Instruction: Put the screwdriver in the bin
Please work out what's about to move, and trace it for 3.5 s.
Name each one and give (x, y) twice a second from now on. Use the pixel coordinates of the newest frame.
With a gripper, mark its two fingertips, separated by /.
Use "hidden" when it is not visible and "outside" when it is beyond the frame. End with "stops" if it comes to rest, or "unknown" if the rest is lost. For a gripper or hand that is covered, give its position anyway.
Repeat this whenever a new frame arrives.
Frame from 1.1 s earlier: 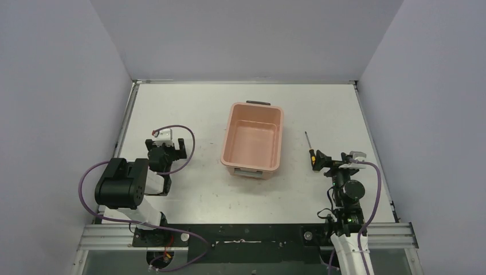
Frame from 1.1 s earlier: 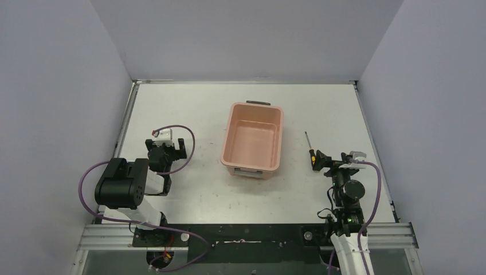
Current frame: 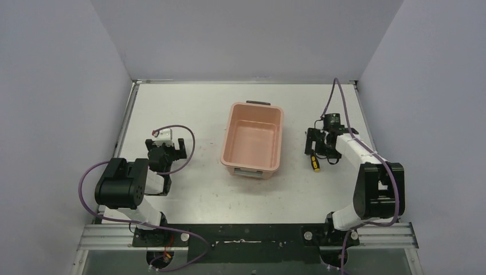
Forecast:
black and yellow screwdriver: (311, 151) (312, 142) (307, 121) (255, 134) hidden (257, 150) stops
right gripper: (308, 153)/(325, 155) (309, 147)/(316, 147) (304, 126)/(311, 127) (253, 144)/(260, 144) (251, 156)/(260, 155) (251, 144)/(272, 142) (297, 126)/(316, 131) (314, 161)/(332, 165)

